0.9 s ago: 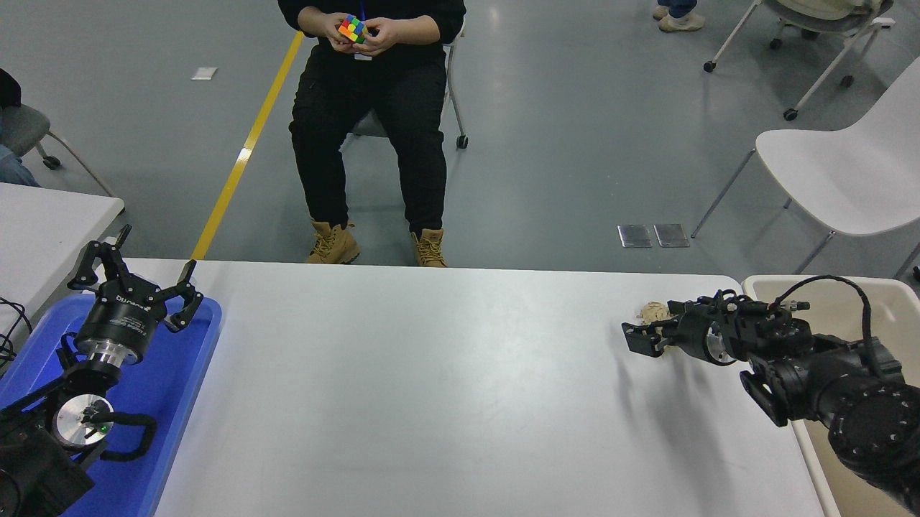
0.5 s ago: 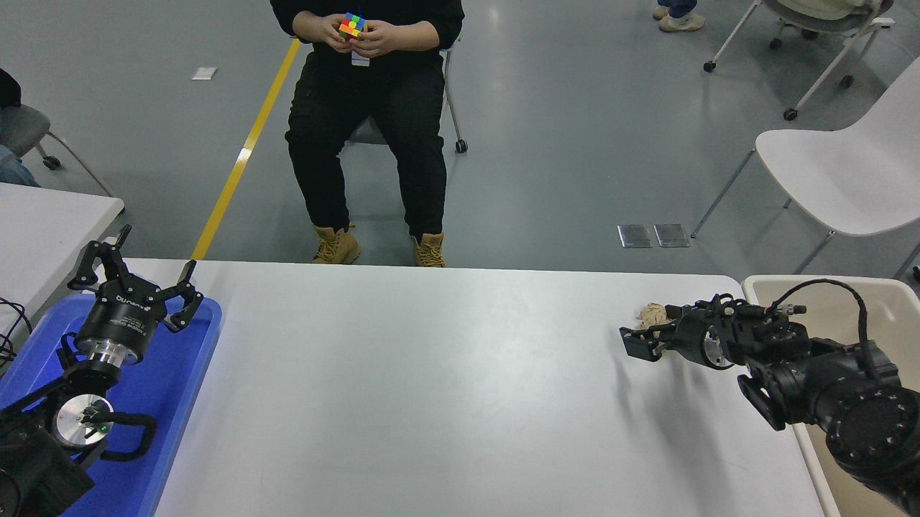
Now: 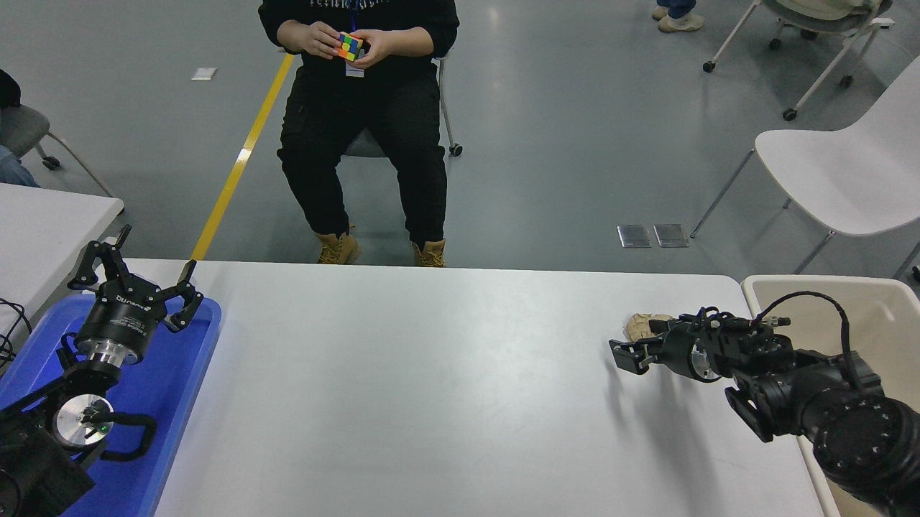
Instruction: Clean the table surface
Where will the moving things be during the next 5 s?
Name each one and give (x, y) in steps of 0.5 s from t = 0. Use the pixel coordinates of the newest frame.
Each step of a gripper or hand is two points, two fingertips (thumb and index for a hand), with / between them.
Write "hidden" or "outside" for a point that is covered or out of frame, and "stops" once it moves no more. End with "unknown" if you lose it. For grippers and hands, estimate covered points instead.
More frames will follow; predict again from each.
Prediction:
crumpled brown paper ball: (647, 327) (644, 327) (643, 326) (643, 325) (643, 313) (658, 270) (699, 203) (796, 129) (890, 124) hidden hidden
multicolored puzzle cube: (349, 46) (344, 52) (343, 57) (346, 56) (350, 46) (351, 32) (352, 23) (358, 33) (352, 33) (347, 39) (335, 45)
left hand: (338, 34)/(338, 52) (332, 40)/(336, 59) (330, 54)/(335, 71) (333, 50)/(338, 67) (338, 36)/(342, 53) (339, 25)/(344, 42) (339, 15)/(344, 30) (348, 16)/(349, 30) (341, 24)/(345, 45) (335, 25)/(335, 39) (323, 37)/(329, 57)
right hand: (355, 34)/(355, 62) (355, 42)/(351, 65) (355, 49)/(349, 69) (356, 47)/(351, 68) (360, 36)/(356, 58) (363, 23)/(359, 41) (364, 15)/(359, 32) (368, 20)/(361, 48) (364, 20)/(361, 42) (358, 28)/(354, 51) (347, 34)/(344, 51)
robot's right gripper: (608, 350)/(642, 330) (615, 342)/(635, 331) (623, 332)/(642, 322) (635, 332)/(635, 332) (640, 320)/(640, 320) (654, 259)/(654, 259) (708, 187)/(708, 187) (808, 111)/(808, 111) outside outside outside

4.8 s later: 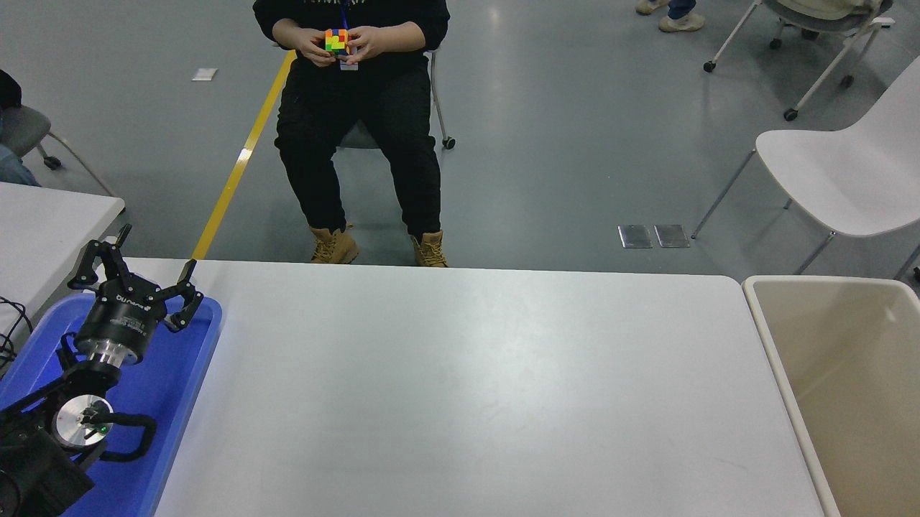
crumpled brown paper ball: hidden hidden (908, 381) (889, 407) (878, 421) hidden hidden hidden hidden hidden hidden
multicolored puzzle cube: (338, 42) (331, 51) (325, 59) (322, 70) (325, 70) (326, 52) (328, 51) (326, 61) (314, 60) (300, 56) (293, 58)
left hand: (325, 34)/(332, 55) (319, 40)/(324, 62) (314, 49)/(318, 70) (311, 63)/(316, 82) (312, 66)/(319, 85) (314, 50)/(322, 71) (314, 44)/(321, 67) (314, 51)/(321, 74) (305, 48)/(307, 71) (291, 44)/(290, 66) (283, 45)/(282, 65)
right hand: (349, 32)/(346, 47) (343, 39)/(341, 58) (336, 47)/(335, 68) (333, 58)/(332, 78) (338, 61)/(334, 80) (340, 47)/(331, 68) (341, 45)/(336, 62) (337, 51)/(335, 63) (326, 49)/(320, 63) (312, 48)/(299, 66) (302, 48)/(286, 70)
robot's right gripper: outside outside outside (907, 381)/(917, 389) (898, 355)/outside outside outside outside outside/(903, 71) (824, 48)/(778, 109) (786, 83)/(738, 135)

